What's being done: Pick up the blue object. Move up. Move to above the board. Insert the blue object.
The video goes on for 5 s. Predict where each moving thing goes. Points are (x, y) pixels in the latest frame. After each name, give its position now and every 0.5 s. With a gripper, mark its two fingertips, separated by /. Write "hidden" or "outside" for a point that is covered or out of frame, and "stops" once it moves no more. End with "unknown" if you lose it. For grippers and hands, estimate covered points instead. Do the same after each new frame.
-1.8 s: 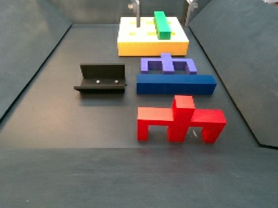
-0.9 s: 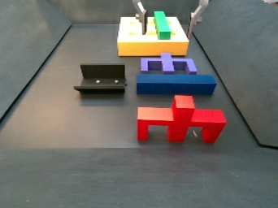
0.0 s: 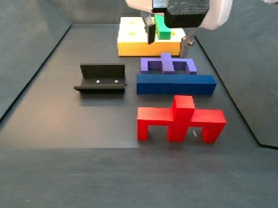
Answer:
gripper: (151, 41)/(181, 53) (154, 46)/(177, 61) (159, 52)/(170, 69) (169, 59)/(175, 78) (175, 69)/(180, 88) (179, 73)/(183, 93) (178, 77)/(182, 98) (177, 80)/(180, 100) (177, 79)/(181, 99) (176, 78)/(180, 98) (177, 82)/(178, 91)

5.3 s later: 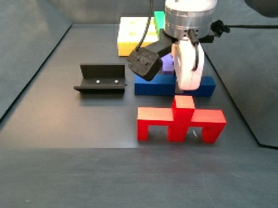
long blue bar: (174, 86) (177, 84) (180, 69) (186, 46) hidden hidden hidden hidden hidden hidden hidden
gripper: (176, 81)/(177, 90) (178, 80)/(180, 89) (177, 78)/(179, 87) (186, 44)/(189, 52) outside outside outside outside outside outside outside

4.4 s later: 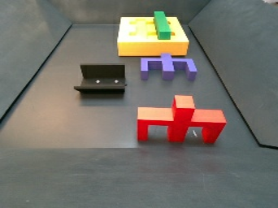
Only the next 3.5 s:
long blue bar: hidden hidden hidden (143, 5) (141, 13) (141, 19) (141, 23) (142, 26)
gripper: outside outside outside outside (133, 10)/(143, 10) (134, 16)/(145, 16) (136, 19)/(146, 19) (135, 22)/(145, 22)

